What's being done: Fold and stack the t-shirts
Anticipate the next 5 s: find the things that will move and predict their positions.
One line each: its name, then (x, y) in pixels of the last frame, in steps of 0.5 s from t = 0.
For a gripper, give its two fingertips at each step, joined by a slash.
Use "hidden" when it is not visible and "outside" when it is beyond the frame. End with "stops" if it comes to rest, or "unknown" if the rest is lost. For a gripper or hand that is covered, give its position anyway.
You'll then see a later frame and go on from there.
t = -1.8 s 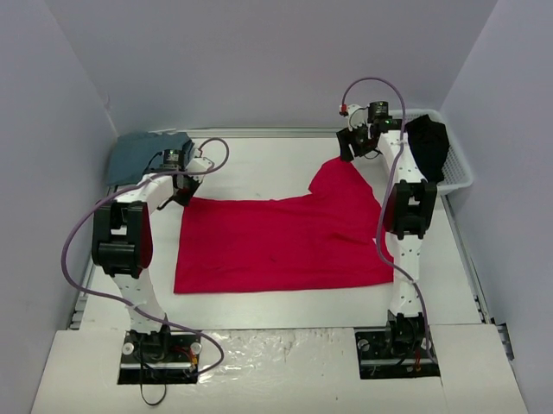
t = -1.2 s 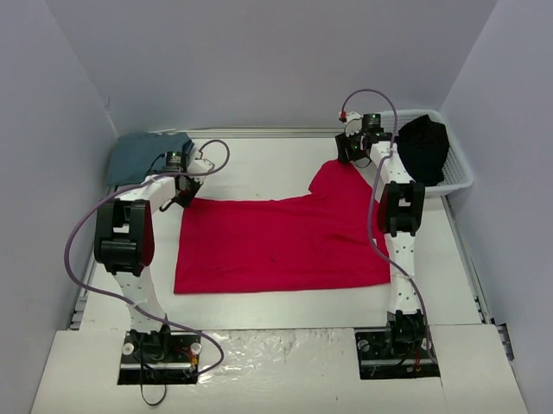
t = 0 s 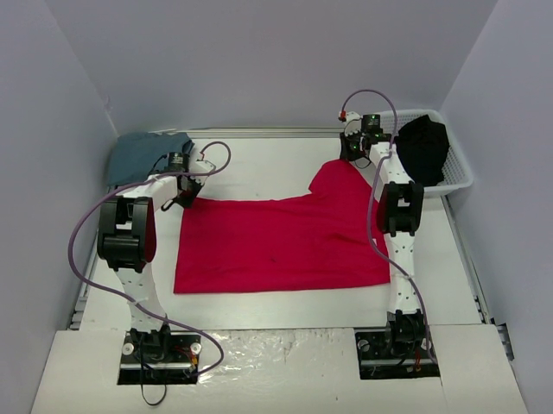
robot's left gripper: (188, 204)/(189, 205) (188, 199)/(189, 199) (186, 195)/(187, 196) (181, 194)/(182, 194) (188, 201)/(191, 203) (188, 195)/(191, 197) (190, 192)/(194, 195) (192, 196)/(196, 199) (192, 198)/(196, 201) (193, 201)/(194, 202) (191, 196)/(192, 197)
robot's right gripper: (339, 159)/(341, 158) (340, 159)/(341, 159) (346, 143)/(347, 142) (348, 150)/(349, 149) (347, 152)/(348, 151) (343, 163)/(345, 162) (341, 163)/(343, 162) (340, 167)/(341, 166) (340, 169)/(341, 169) (340, 167)/(341, 167) (340, 164)/(341, 163)

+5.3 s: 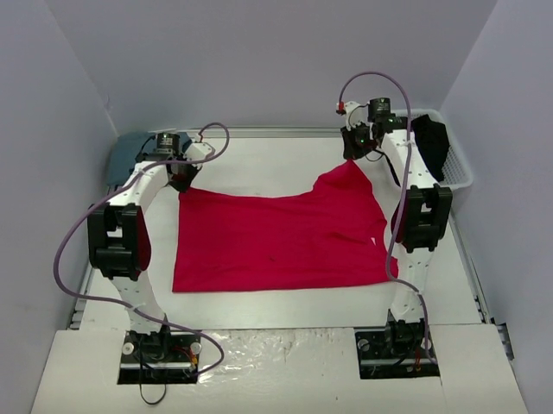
red t-shirt: (289, 236) (288, 237) (287, 238) (285, 245) (285, 249) (285, 253) stops
robot's left gripper: (188, 188)/(189, 188) (186, 194)/(187, 195) (183, 195)/(184, 196) (181, 209)/(182, 210) (179, 219)/(180, 219) (180, 229)/(181, 230) (179, 235)/(180, 236) (179, 240)/(180, 241) (179, 253)/(182, 257) (180, 250)/(183, 254) (181, 242)/(184, 245)
robot's right gripper: (343, 158)/(344, 157) (346, 162)/(347, 161) (351, 166)/(353, 165) (357, 180)/(359, 179) (366, 197)/(368, 196) (370, 211)/(371, 210) (371, 223)/(373, 221) (373, 228)/(374, 227) (370, 241)/(380, 233) (364, 240)/(374, 232) (351, 236)/(358, 231)

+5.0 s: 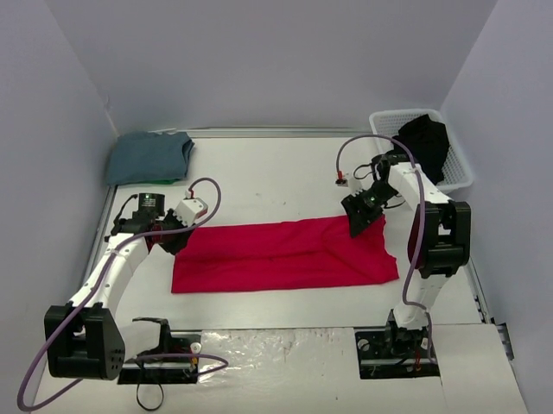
robot's right gripper: (352, 236)/(358, 231) (349, 241)/(352, 238) (346, 239)/(347, 239) (347, 253)/(347, 252) (339, 265)/(340, 261) (341, 255)/(343, 252) (353, 241)/(355, 239) (346, 251)/(347, 249) (330, 260)/(331, 258) (346, 253)/(348, 251) (332, 267)/(334, 265)

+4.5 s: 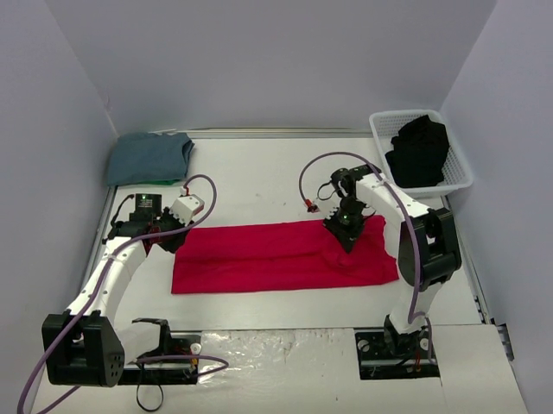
red t-shirt: (284, 255) (283, 257) (281, 258) (281, 259) (284, 258) (284, 258) (274, 239) (262, 230) stops
robot's left gripper: (178, 238)/(182, 242) (179, 238)/(183, 241) (178, 238)/(183, 241) (178, 238)/(182, 241) (176, 236)/(180, 239) (172, 235)/(177, 238) (161, 234)/(165, 236) (154, 226)/(159, 228) stops
robot's right gripper: (346, 252)/(348, 250) (334, 266)/(335, 264) (318, 287)/(319, 285) (311, 281)/(311, 278) (356, 265)/(356, 264) (367, 268)/(367, 267) (354, 224)/(355, 223) (316, 174)/(317, 173) (323, 149)/(324, 148) (316, 187)/(317, 186) (315, 198)/(316, 197)

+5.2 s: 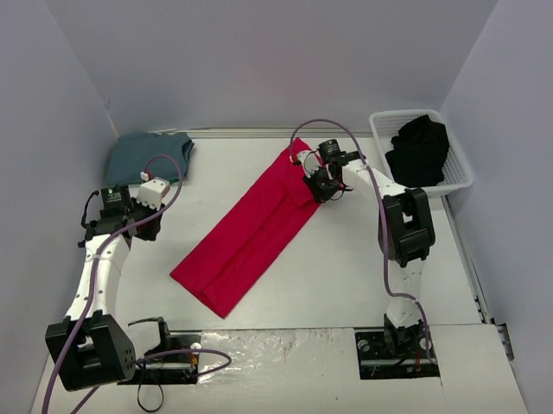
red t-shirt: (258, 228) (257, 228) (255, 226) (249, 220) (246, 217) (246, 217) (246, 217) (246, 217) (247, 217) (252, 217) (264, 216)
robot's left gripper: (153, 226)/(158, 228) (156, 227)/(161, 229) (157, 228)/(162, 230) (158, 231)/(163, 233) (162, 234)/(165, 235) (164, 238)/(166, 239) (179, 240)/(180, 241) (180, 250)/(181, 251) (197, 257)/(198, 258) (216, 262)/(216, 263) (246, 256)/(247, 256)
robot's right gripper: (316, 202)/(317, 201) (324, 211)/(325, 210) (320, 196)/(320, 195) (296, 173)/(297, 172) (308, 171)/(310, 169) (345, 195)/(347, 194) (366, 213)/(367, 212) (363, 215)/(364, 214) (360, 216)/(361, 215) (359, 219)/(360, 218) (359, 222)/(360, 221)

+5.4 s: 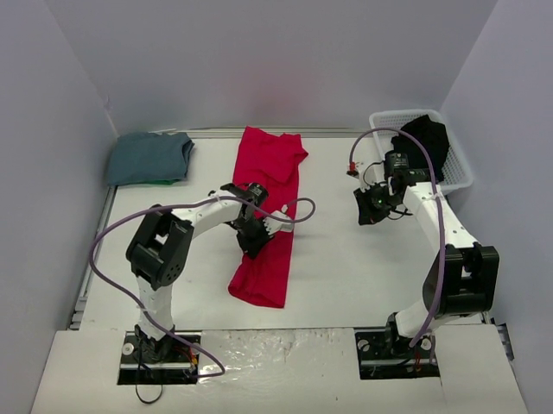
robot's left gripper: (254, 258)/(254, 259) (225, 228)/(226, 229) (186, 238)/(187, 239) (173, 236)/(174, 236) (174, 235)/(175, 235) (175, 235)/(176, 236) (175, 235)/(176, 236) (175, 235)/(178, 236) (174, 232)/(181, 236) stops
robot's right gripper: (359, 223)/(360, 222) (332, 237)/(333, 236) (296, 244)/(296, 243) (274, 256)/(274, 255) (276, 260)/(277, 259) (287, 246)/(288, 245) (287, 234)/(288, 233) (302, 235)/(304, 232) (315, 230)/(329, 205) (369, 201)/(394, 188) (367, 219)/(389, 215)

